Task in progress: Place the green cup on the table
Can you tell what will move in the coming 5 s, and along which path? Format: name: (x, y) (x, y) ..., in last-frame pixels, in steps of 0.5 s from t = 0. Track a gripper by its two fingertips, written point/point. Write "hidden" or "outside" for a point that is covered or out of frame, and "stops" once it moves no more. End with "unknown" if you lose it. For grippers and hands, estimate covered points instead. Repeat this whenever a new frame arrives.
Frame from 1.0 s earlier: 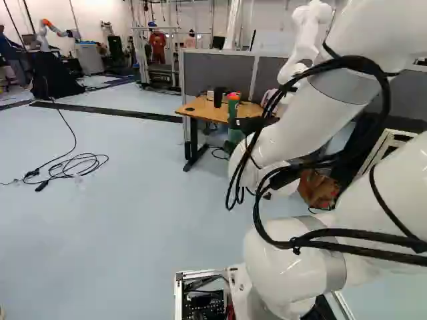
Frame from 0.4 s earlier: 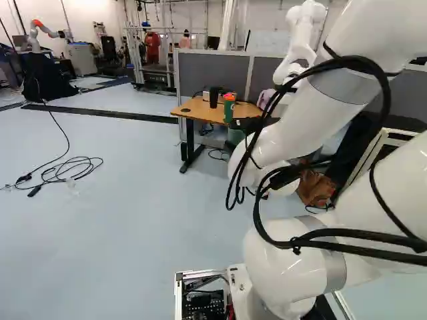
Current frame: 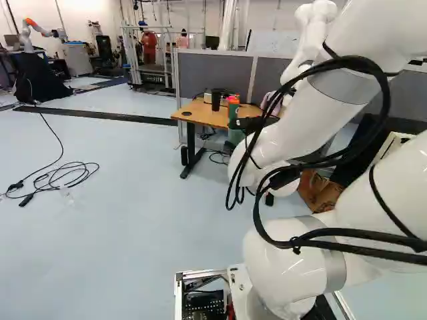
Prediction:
green cup: (238, 138) (238, 138) (238, 138) (236, 134) (234, 131) (235, 121) hidden hidden hidden hidden hidden
black two-finger gripper: (228, 143)/(249, 145) (228, 143)/(249, 145) (228, 143)/(249, 145) (226, 140)/(247, 142) (224, 137)/(245, 139) (227, 125)/(246, 127) (232, 120)/(249, 122) (234, 121)/(252, 123) (236, 123)/(252, 125) (236, 126)/(253, 128) (237, 130)/(254, 132)

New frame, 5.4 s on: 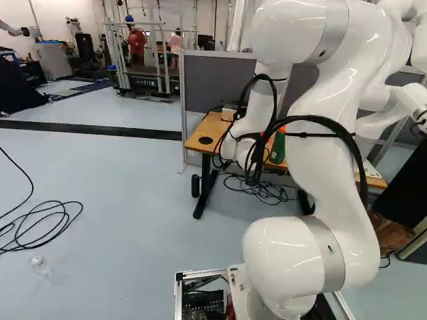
black two-finger gripper: (238, 133)/(254, 135) (238, 135)/(254, 137) (234, 135)/(258, 137) (231, 135)/(257, 137) (229, 135)/(256, 137) (227, 135)/(255, 138) (225, 138)/(254, 141) (223, 141)/(254, 144) (222, 142)/(254, 145) stops

